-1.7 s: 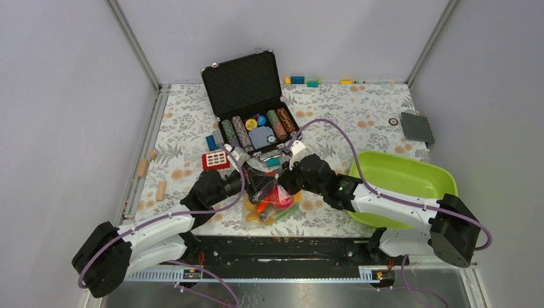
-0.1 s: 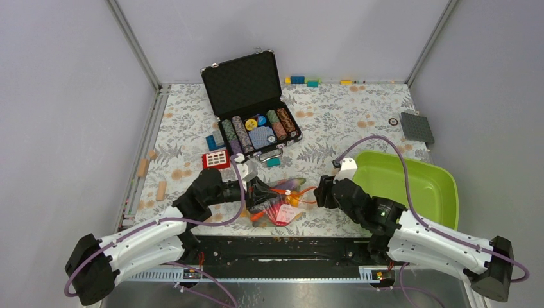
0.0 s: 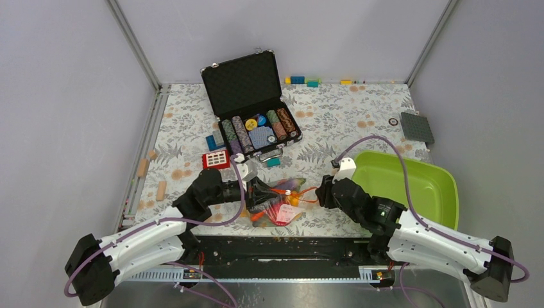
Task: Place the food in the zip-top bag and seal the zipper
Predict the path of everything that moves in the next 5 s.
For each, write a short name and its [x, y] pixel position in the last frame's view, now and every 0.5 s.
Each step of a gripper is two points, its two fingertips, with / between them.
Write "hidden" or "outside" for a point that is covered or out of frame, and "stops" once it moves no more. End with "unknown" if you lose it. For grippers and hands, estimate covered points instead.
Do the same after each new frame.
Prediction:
left gripper: [277, 192]/[276, 196] [275, 192]/[274, 195] [272, 192]/[271, 195] [270, 191]/[269, 195] [267, 191]/[267, 194] [265, 191]/[264, 194] [264, 190]/[263, 194] stops
right gripper: [318, 189]/[320, 203] [310, 188]/[312, 200] [302, 188]/[304, 197] [294, 187]/[296, 195] [286, 187]/[288, 192] [279, 186]/[280, 190] [278, 185]/[279, 189] [280, 183]/[281, 187] [285, 181]/[287, 185] stops

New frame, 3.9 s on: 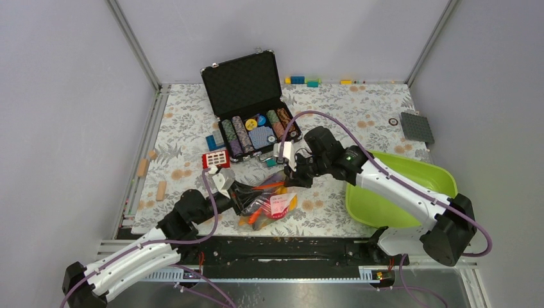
right gripper: [285, 181]/[286, 185] [286, 182]/[288, 185] [288, 182]/[289, 186] [289, 183]/[290, 187] [291, 183]/[291, 188] [292, 184]/[293, 189] [294, 184]/[294, 190] [294, 185]/[294, 191] [291, 185]/[292, 193] [289, 185]/[290, 195] [289, 187]/[290, 197]

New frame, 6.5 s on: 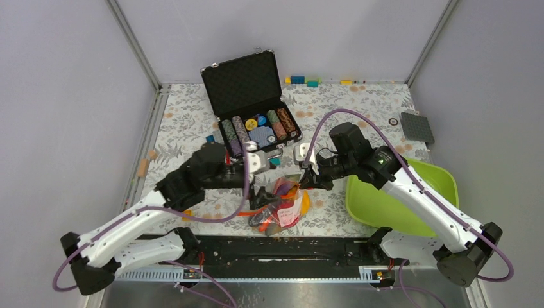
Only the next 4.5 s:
clear zip-top bag with toy food: [279, 206] [280, 208] [283, 209] [285, 207] [286, 202] [286, 196] [283, 190] [280, 183] [277, 181] [271, 181]
left gripper: [275, 168]/[281, 199] [297, 184]/[297, 212] [300, 189]/[299, 198] [296, 187]/[295, 193] [285, 183]/[285, 187] [276, 178]/[275, 182] [267, 167]/[265, 171] [258, 157]/[256, 161] [263, 159]/[256, 172] [199, 133]/[218, 154]
right gripper: [300, 185]/[302, 187] [305, 188]/[307, 191] [308, 193]/[310, 196] [308, 188]/[310, 191] [308, 179]/[310, 182] [312, 173]/[315, 180] [316, 166]/[322, 181] [320, 159]/[330, 181] [335, 150]/[333, 171] [342, 149]/[338, 172]

